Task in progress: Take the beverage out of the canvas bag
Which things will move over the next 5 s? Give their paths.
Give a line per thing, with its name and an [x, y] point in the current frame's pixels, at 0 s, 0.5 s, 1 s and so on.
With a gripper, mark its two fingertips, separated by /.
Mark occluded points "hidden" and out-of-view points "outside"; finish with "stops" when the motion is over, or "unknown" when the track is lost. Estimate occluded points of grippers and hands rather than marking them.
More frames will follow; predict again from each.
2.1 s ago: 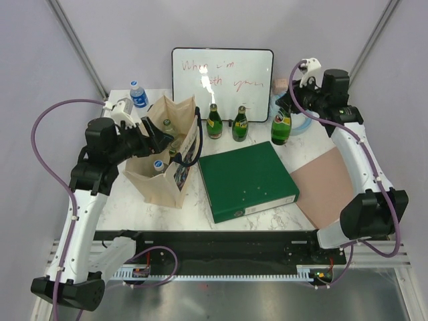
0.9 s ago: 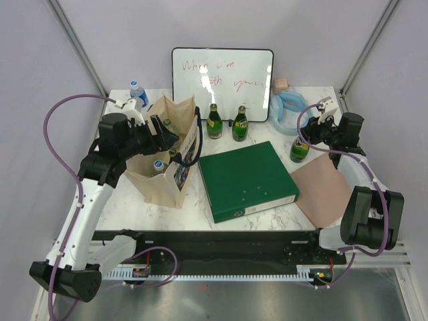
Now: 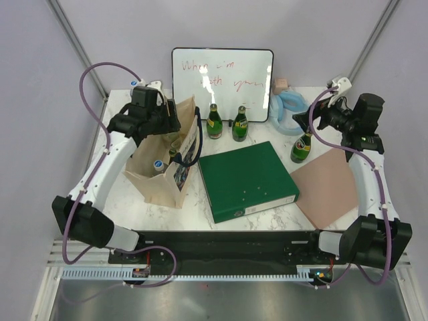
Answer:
clear glass bottle: [171, 132] [171, 132] [171, 132] [171, 132] [171, 132] [169, 130] [167, 132] [160, 121] [149, 109] [139, 100] [125, 97]
robot's left gripper: [164, 128]/[180, 126] [164, 123]/[179, 120] [162, 122]/[175, 120] [163, 124]/[174, 123] [165, 123]/[172, 122] [160, 115]/[167, 115] [157, 116]/[164, 116] [148, 104]/[156, 104] [135, 85]/[144, 84] [126, 76]/[135, 75] [109, 71]/[117, 69]
robot's right gripper: [293, 116]/[312, 104] [281, 117]/[298, 106] [279, 117]/[296, 105] [279, 117]/[296, 106] [278, 117]/[295, 107] [273, 119]/[289, 108] [267, 122]/[281, 110] [266, 123]/[280, 111] [266, 125]/[280, 113] [265, 127]/[279, 115] [265, 129]/[279, 117]

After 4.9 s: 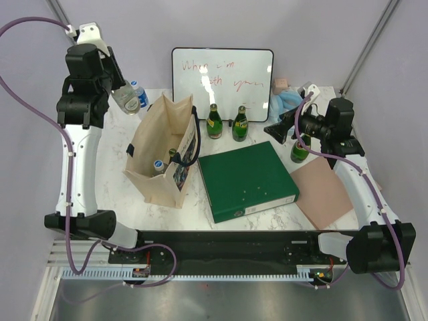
clear glass bottle: [124, 96] [127, 101] [130, 111] [132, 123] [131, 128] stops
robot's left gripper: [110, 72]/[119, 70] [113, 78]/[121, 76] [118, 90]/[124, 88] [121, 105]/[127, 103] [121, 109]/[127, 107] [123, 116]/[129, 114] [110, 104]/[127, 97] [118, 109]/[136, 102] [132, 137]/[149, 133] [142, 147]/[156, 141] [151, 150]/[163, 143]
robot's right gripper: [265, 129]/[279, 116] [265, 132]/[279, 119] [265, 132]/[279, 120] [263, 132]/[276, 120] [262, 132]/[275, 120] [262, 133]/[274, 120] [258, 136]/[270, 122] [225, 162]/[224, 139] [190, 186]/[177, 160] [176, 184]/[165, 161] [172, 196]/[168, 189]

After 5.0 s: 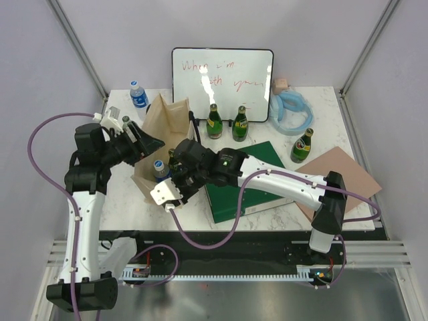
blue-label water bottle: [162, 174] [162, 174] [162, 174] [162, 174] hidden hidden [158, 151] [148, 127] [136, 120] [124, 122] [119, 151]
robot's left gripper: [151, 150]/[163, 143] [156, 160]/[169, 152] [152, 165]/[169, 159] [153, 166]/[167, 162] [155, 167]/[164, 165] [153, 157]/[160, 156] [145, 137]/[153, 136] [129, 114]/[137, 113] [113, 101]/[123, 99] [103, 103]/[112, 100] [104, 136]/[111, 132]
robot's right gripper: [172, 197]/[168, 190] [171, 196]/[167, 189] [171, 194]/[167, 186] [172, 193]/[168, 185] [174, 189]/[170, 181] [177, 192]/[170, 174] [174, 171]/[169, 143] [181, 152]/[180, 124] [186, 151]/[186, 124] [187, 155]/[188, 128] [189, 154]/[189, 127]

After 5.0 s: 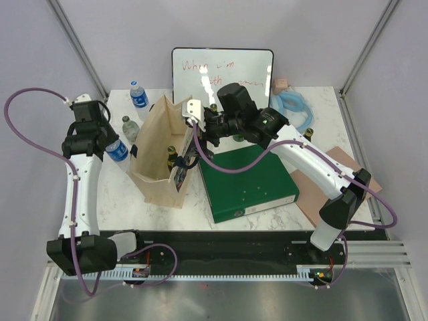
green glass bottle: [174, 162] [174, 162] [174, 162] [174, 162] [174, 162] [174, 162] [174, 162] [174, 162] [174, 159] [174, 140] [181, 115]
robot's left gripper: [105, 139]/[111, 135] [101, 137]/[107, 133] [99, 137]/[109, 131] [91, 128]/[110, 117] [111, 144]/[129, 133] [122, 160]/[139, 149] [124, 162]/[141, 151] [125, 162]/[141, 151] [128, 162]/[144, 152] [132, 167]/[148, 156] [132, 167]/[148, 157]
robot's right gripper: [189, 154]/[190, 127] [189, 154]/[189, 128] [184, 154]/[185, 129] [164, 151]/[169, 129] [165, 156]/[171, 141] [170, 155]/[175, 145] [170, 155]/[173, 148] [168, 155]/[171, 149] [168, 152]/[170, 147] [164, 124]/[167, 118] [175, 91]/[178, 85]

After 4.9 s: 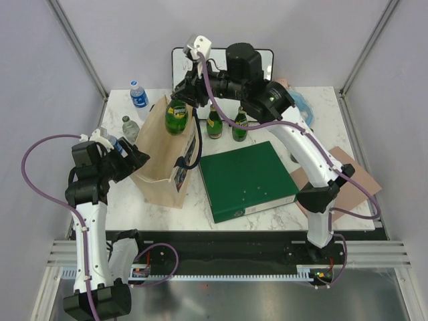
green glass bottle: [177, 116] [218, 109] [252, 114] [265, 117] [262, 118] [261, 121] stops
robot's left gripper: [132, 167]/[148, 157] [130, 165]/[146, 155] [123, 153]/[141, 145] [122, 146]/[140, 138] [122, 139]/[139, 131] [132, 132]/[149, 125] [144, 124]/[162, 122] [153, 121]/[153, 121] [147, 127]/[147, 127] [131, 114]/[154, 112] [109, 132]/[135, 128]
robot's right gripper: [173, 93]/[176, 87] [210, 77]/[215, 70] [264, 92]/[269, 89] [264, 97]/[269, 94] [260, 100]/[264, 97] [259, 104]/[264, 102] [256, 101]/[273, 89] [262, 96]/[280, 82] [260, 105]/[277, 92] [262, 114]/[281, 101] [321, 90]/[352, 93]

